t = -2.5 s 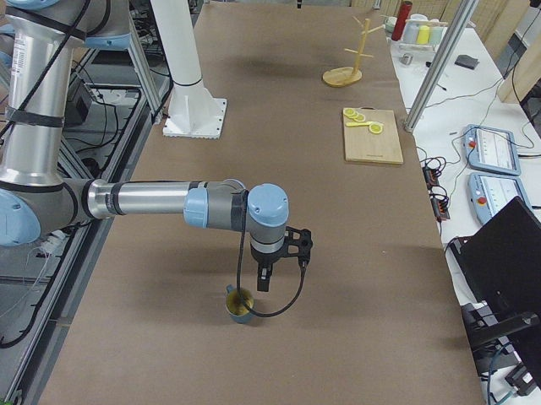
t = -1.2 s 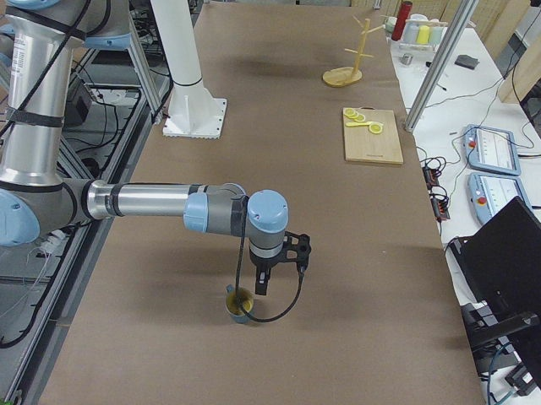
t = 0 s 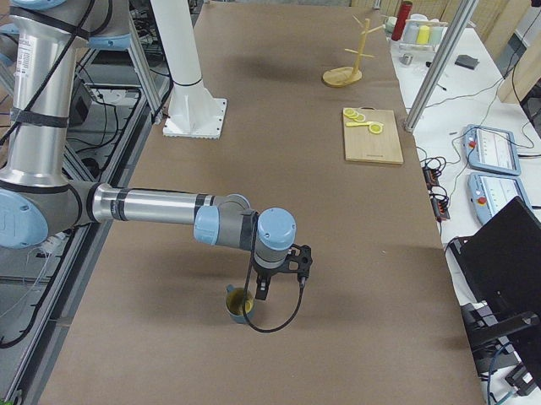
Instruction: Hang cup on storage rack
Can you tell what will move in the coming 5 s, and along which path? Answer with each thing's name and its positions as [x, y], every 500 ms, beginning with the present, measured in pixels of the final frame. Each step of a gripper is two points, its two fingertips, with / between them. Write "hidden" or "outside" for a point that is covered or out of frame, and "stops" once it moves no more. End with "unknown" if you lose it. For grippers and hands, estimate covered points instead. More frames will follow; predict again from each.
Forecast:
blue cup with yellow interior: [239, 305] [239, 305] [239, 305] [239, 305] [239, 305] [239, 305] hidden hidden hidden [291, 208] [289, 162]
robot's right gripper: [266, 261]/[261, 291] [267, 255]/[261, 285] [258, 266]/[254, 296] [243, 292]/[238, 322] [242, 296]/[237, 326] [241, 300]/[236, 326] [240, 308]/[239, 318] [256, 302]/[255, 303] [284, 268]/[284, 269] [294, 209]/[294, 210] [295, 162]/[295, 162]

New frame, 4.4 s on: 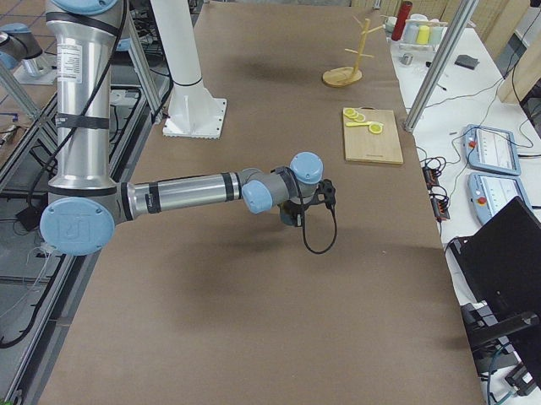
blue cup with yellow interior: [291, 213] [289, 167] [287, 130] [283, 115] [284, 114] [284, 114] [284, 115] [285, 115] hidden hidden hidden
robot's left gripper: outside outside outside outside/[301, 2] [307, 7]/[302, 12] [309, 19]/[302, 22] [311, 34]/[300, 34] [305, 58]/[291, 58] [294, 82]/[280, 82] [285, 94]/[271, 94] [279, 102]/[265, 103]
robot's right gripper: [293, 216]/[294, 217] [296, 167]/[296, 168] [287, 129]/[287, 130] [285, 114]/[285, 114] [286, 113]/[286, 113] [284, 110]/[284, 115] [287, 103]/[288, 119] [296, 112]/[297, 129] [301, 123]/[303, 140] [302, 126]/[305, 143] [302, 129]/[304, 146]

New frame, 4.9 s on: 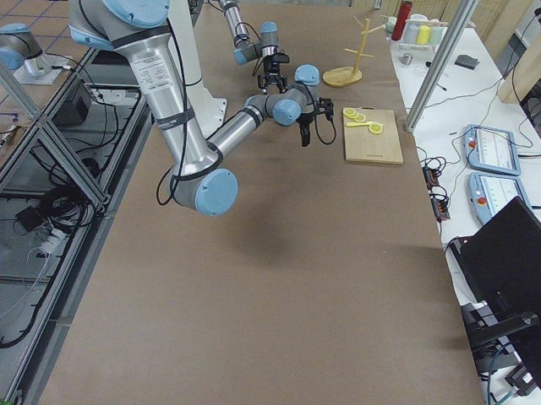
blue cup with yellow interior: hidden hidden hidden hidden hidden hidden [307, 89] [319, 77] [331, 66] [341, 56] [346, 54]
robot's left gripper: [279, 100]/[265, 101] [280, 104]/[266, 105] [282, 104]/[269, 105] [282, 105]/[272, 106] [279, 106]/[275, 106] [280, 101]/[276, 101] [294, 88]/[291, 88] [307, 75]/[305, 75] [318, 62]/[317, 61] [329, 53]/[329, 51] [331, 54]/[332, 51]
robot's right gripper: [302, 129]/[304, 146] [302, 129]/[304, 146] [302, 130]/[304, 146] [302, 131]/[304, 147] [301, 132]/[303, 149] [304, 139]/[306, 156] [302, 163]/[306, 182] [297, 182]/[302, 201] stops

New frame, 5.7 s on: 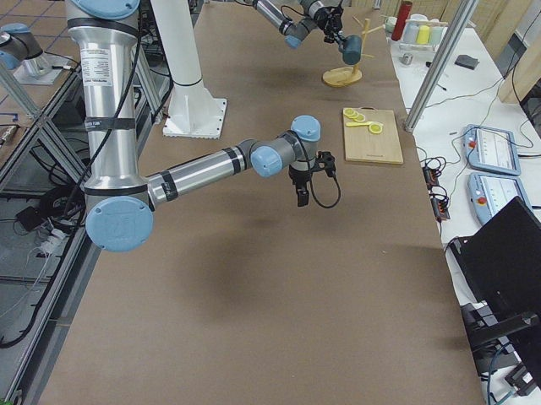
blue cup with yellow interior: [352, 50] [357, 45] [362, 40] stops
robot's left gripper: [339, 46]/[341, 42] [346, 38]/[348, 34] [349, 36]/[351, 32] [348, 37]/[350, 33] [348, 35]/[350, 31] [349, 33]/[351, 29] [347, 34]/[349, 30] [346, 34]/[348, 30] [349, 31]/[351, 27] stops

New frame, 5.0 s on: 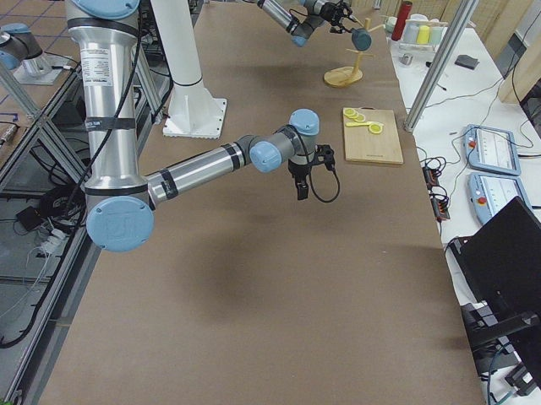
robot's left gripper: [347, 34]/[352, 24] [347, 32]/[353, 21] [344, 29]/[350, 14] [338, 24]/[344, 9] [339, 15]/[341, 4] [341, 6]/[341, 2] outside/[340, 1] outside outside outside/[310, 3] outside/[299, 2]
robot's right gripper: [295, 178]/[300, 199] [295, 176]/[300, 197] [294, 175]/[300, 195] [296, 177]/[301, 198] [302, 182]/[306, 203] [306, 186]/[309, 209] [313, 204]/[314, 228] [312, 255]/[313, 283] [304, 277]/[305, 307] stops

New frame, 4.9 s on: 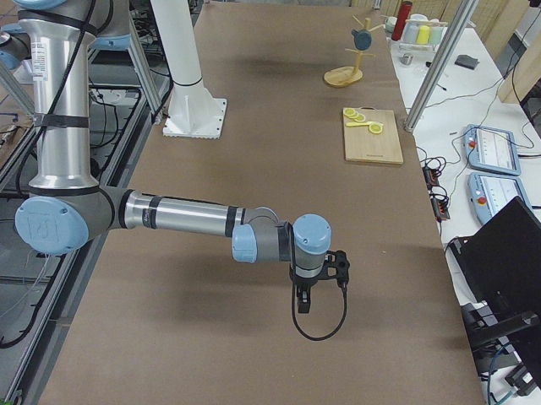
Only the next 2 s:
robot's left gripper: outside/[304, 2] outside/[293, 2] stops

